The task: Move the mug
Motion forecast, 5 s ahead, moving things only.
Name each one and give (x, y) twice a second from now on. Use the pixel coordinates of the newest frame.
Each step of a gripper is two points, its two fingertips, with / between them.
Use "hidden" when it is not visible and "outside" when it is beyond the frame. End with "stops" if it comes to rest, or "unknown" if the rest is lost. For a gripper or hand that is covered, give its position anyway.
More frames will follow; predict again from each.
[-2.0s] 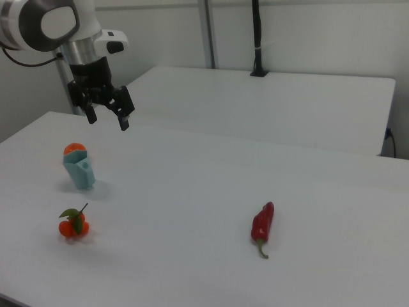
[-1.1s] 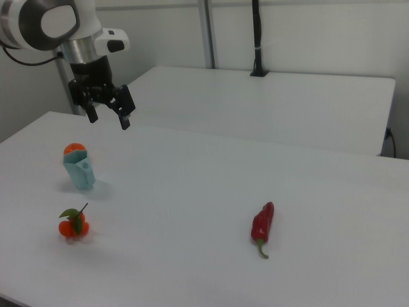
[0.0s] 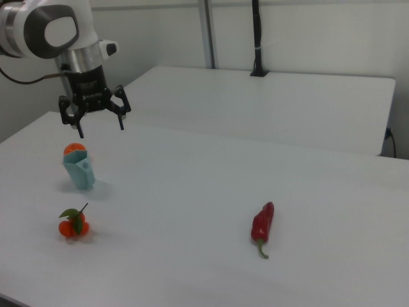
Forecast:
light blue faceted mug: (79, 170) (79, 170) (79, 170) (79, 170) (79, 170) (80, 170) (80, 170) (83, 168) (85, 162) (86, 150) (91, 138)
gripper: (122, 129)/(85, 136) (107, 136)/(74, 144) (109, 145)/(82, 153) (97, 155)/(78, 161) (92, 163)/(78, 169) (94, 168)/(81, 174) (96, 176)/(89, 179) (95, 175)/(88, 178) (95, 174)/(88, 177) (94, 169)/(87, 172) (95, 146)/(87, 148)

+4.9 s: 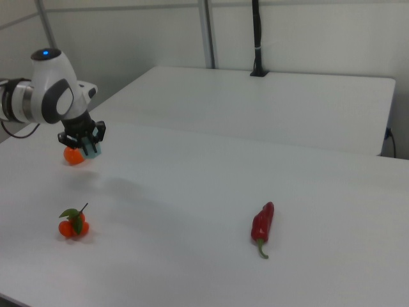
light blue faceted mug: (87, 140) (105, 130) (124, 119) (144, 151) (151, 170) (157, 188) (162, 206) stops
gripper: (95, 152)/(88, 154) (96, 128)/(88, 129) (121, 132)/(113, 132) (144, 165)/(135, 164) (159, 200)/(150, 199) (162, 220)/(153, 219) (164, 226)/(155, 225) (172, 225)/(147, 222) (165, 218)/(134, 211) (143, 171)/(112, 162) (113, 127)/(84, 117)

